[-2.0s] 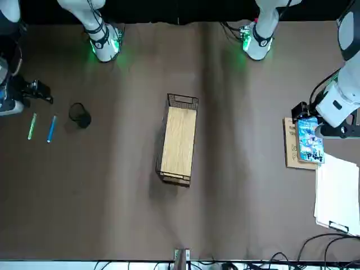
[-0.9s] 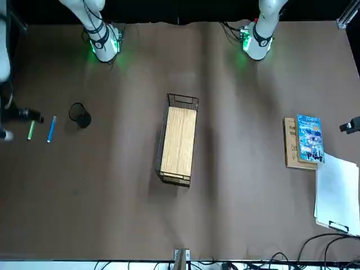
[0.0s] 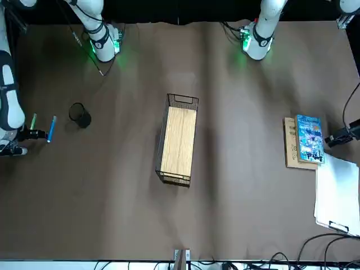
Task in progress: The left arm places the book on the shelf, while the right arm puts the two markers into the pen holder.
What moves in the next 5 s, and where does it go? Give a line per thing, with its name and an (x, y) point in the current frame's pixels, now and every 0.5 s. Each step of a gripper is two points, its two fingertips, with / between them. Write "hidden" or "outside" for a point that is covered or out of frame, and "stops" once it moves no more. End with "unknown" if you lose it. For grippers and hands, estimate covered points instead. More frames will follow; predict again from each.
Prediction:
blue illustrated book: (310, 139) (310, 139) (309, 139) (309, 138) (311, 137) (304, 139) (259, 134) (216, 133) (191, 142) (191, 142) (189, 140)
blue marker: (52, 129) (52, 129) (53, 129) (54, 127) (53, 119) (66, 119) (68, 117) (70, 116) (76, 118) (80, 118) (80, 118)
left gripper: (48, 137)/(48, 133) (51, 138)/(51, 134) (54, 138)/(54, 134) (56, 137)/(56, 133) (56, 130)/(56, 126) (65, 130)/(66, 126) (64, 126)/(66, 121) (64, 123)/(66, 117) (67, 122)/(66, 115) (64, 123)/(64, 114) (42, 131)/(44, 125)
right gripper: (328, 146)/(325, 140) (325, 148)/(321, 144) (321, 149)/(318, 146) (318, 148)/(315, 146) (320, 146)/(319, 144) (315, 147)/(314, 144) (269, 146)/(268, 144) (226, 147)/(224, 144) (201, 154)/(200, 151) (201, 153)/(200, 151) (199, 152)/(197, 149)

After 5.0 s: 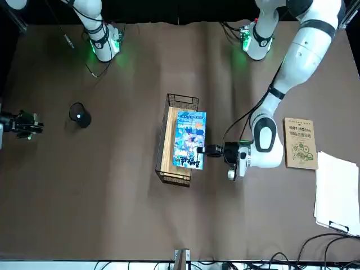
green marker: (32, 127) (32, 127) (32, 127) (32, 127) (34, 126) (41, 122) (49, 118) (57, 115) (65, 115) (66, 114) (71, 114)
left gripper: (42, 131)/(44, 125) (39, 132)/(40, 127) (36, 133)/(37, 129) (34, 134)/(34, 131) (35, 134)/(35, 130) (41, 130)/(42, 126) (47, 126)/(48, 122) (52, 123)/(55, 118) (59, 123)/(62, 116) (59, 121)/(63, 114) (63, 121)/(65, 113)
right gripper: (199, 152)/(197, 149) (204, 155)/(203, 152) (210, 159)/(209, 155) (219, 161)/(219, 157) (242, 158)/(243, 152) (262, 141)/(262, 135) (283, 123)/(282, 118) (296, 112)/(295, 107) stops

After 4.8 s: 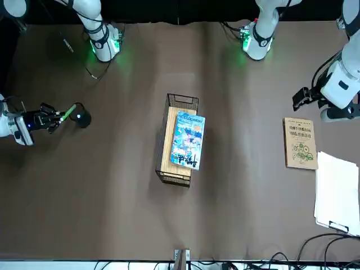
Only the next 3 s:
green marker: (67, 114) (77, 114) (81, 115) stops
left gripper: (61, 120)/(65, 114) (65, 121)/(64, 113) (61, 121)/(59, 113) (58, 119)/(57, 113) (61, 116)/(60, 112) (60, 105)/(60, 100) (56, 93)/(57, 88)

